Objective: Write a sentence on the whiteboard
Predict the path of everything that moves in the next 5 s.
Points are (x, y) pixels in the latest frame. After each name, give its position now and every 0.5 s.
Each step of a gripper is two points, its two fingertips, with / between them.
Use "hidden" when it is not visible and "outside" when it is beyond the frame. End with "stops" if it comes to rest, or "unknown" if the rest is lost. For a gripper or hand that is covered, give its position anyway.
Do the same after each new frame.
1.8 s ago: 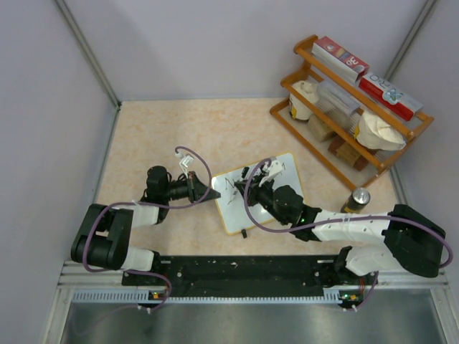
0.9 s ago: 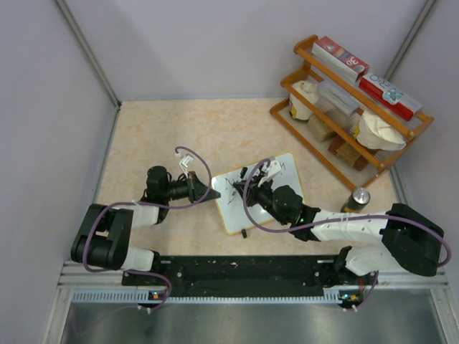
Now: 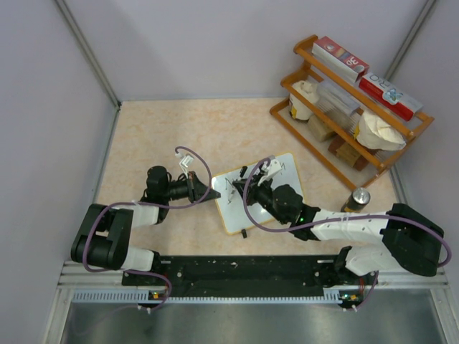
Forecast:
black-capped marker: (237, 183) (237, 182) (239, 185) (242, 185) (244, 180) (244, 176) (243, 179) (243, 183) (243, 183) (244, 179) (245, 179)
robot's right gripper: (234, 181)/(235, 181) (234, 180)/(236, 179) (235, 184)/(236, 183) (237, 185)/(238, 185) (241, 181)/(242, 180) (241, 174)/(242, 174) (240, 178)/(241, 177) (240, 182)/(241, 182) (240, 183)/(241, 182) (241, 177)/(243, 176) (242, 175)/(244, 175)

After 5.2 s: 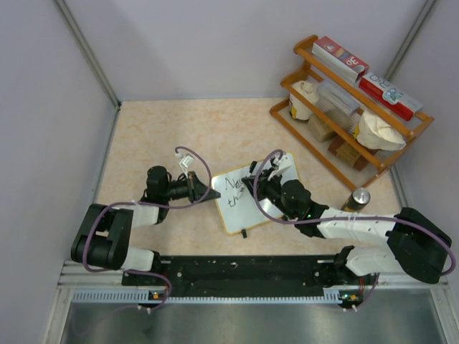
black-capped marker: (246, 180) (248, 183) (250, 178) (249, 180) (251, 178) (252, 176) (249, 178) (252, 179) (257, 176) (267, 178) (275, 180)
robot's right gripper: (244, 177)/(245, 177) (245, 182)/(246, 181) (247, 176)/(248, 175) (246, 177)/(247, 177) (248, 175)/(249, 175) (249, 172)/(250, 172) (246, 177)/(247, 176) (249, 178)/(250, 177) (255, 173)/(256, 173) (269, 173)/(270, 173) (270, 180)/(271, 180)

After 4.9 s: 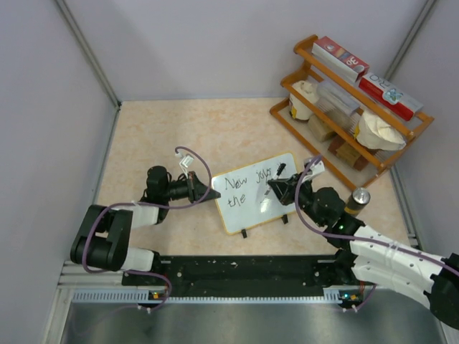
black-capped marker: (275, 180) (275, 184) (274, 186) (274, 186) (275, 183) (269, 182) (270, 190) (270, 193) (271, 193) (272, 196) (275, 197)
robot's left gripper: (220, 194)/(220, 194) (212, 189)/(219, 196) (212, 184)/(222, 198) (257, 192)/(264, 205) (267, 203)/(267, 203) (257, 204)/(257, 204) (255, 212)/(255, 213) (255, 215)/(255, 215) (257, 217)/(257, 217) (248, 206)/(254, 222) (201, 201)/(219, 202)
robot's right gripper: (270, 180)/(271, 179) (272, 181)/(273, 181) (270, 184)/(271, 184) (266, 187)/(267, 186) (271, 184)/(272, 183) (267, 192)/(276, 176) (264, 205)/(263, 197) (262, 204)/(261, 200) (261, 202)/(261, 201) (263, 200)/(264, 199) (271, 199)/(272, 199)

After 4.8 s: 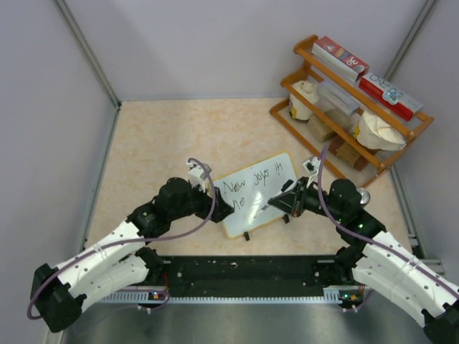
black-capped marker: (275, 198) (277, 196) (277, 194) (276, 191) (277, 190) (277, 189) (278, 189) (277, 184) (275, 179) (276, 180) (274, 184)
robot's left gripper: (217, 202)/(233, 209) (207, 201)/(220, 202) (218, 192)/(222, 193) (221, 192)/(221, 192) (221, 192)/(223, 193) (219, 191)/(224, 196) (219, 192)/(224, 197) (221, 194)/(225, 199) (225, 198)/(225, 198) stops
robot's right gripper: (269, 200)/(270, 200) (273, 197)/(273, 197) (272, 195)/(272, 195) (271, 193)/(271, 193) (272, 191)/(272, 191) (272, 191)/(273, 191) (273, 190)/(273, 189) (272, 189)/(272, 188) (270, 179)/(270, 179) (270, 178)/(271, 178) (267, 187)/(268, 186)

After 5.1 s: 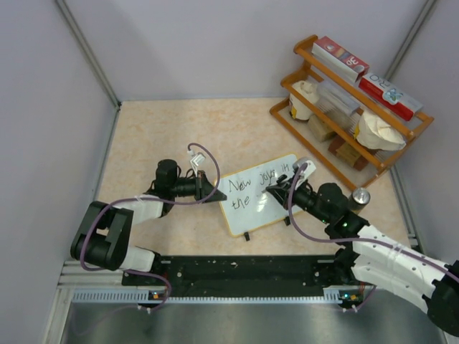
robot's right gripper: (267, 186)/(268, 186) (268, 185)/(268, 185) (268, 184)/(269, 184) (268, 185)/(269, 184) (269, 186)/(270, 186) (268, 185)/(269, 184) (269, 180)/(270, 179) (270, 184)/(271, 184) (270, 184)/(271, 183) (271, 178)/(271, 177) (274, 182)/(274, 182)

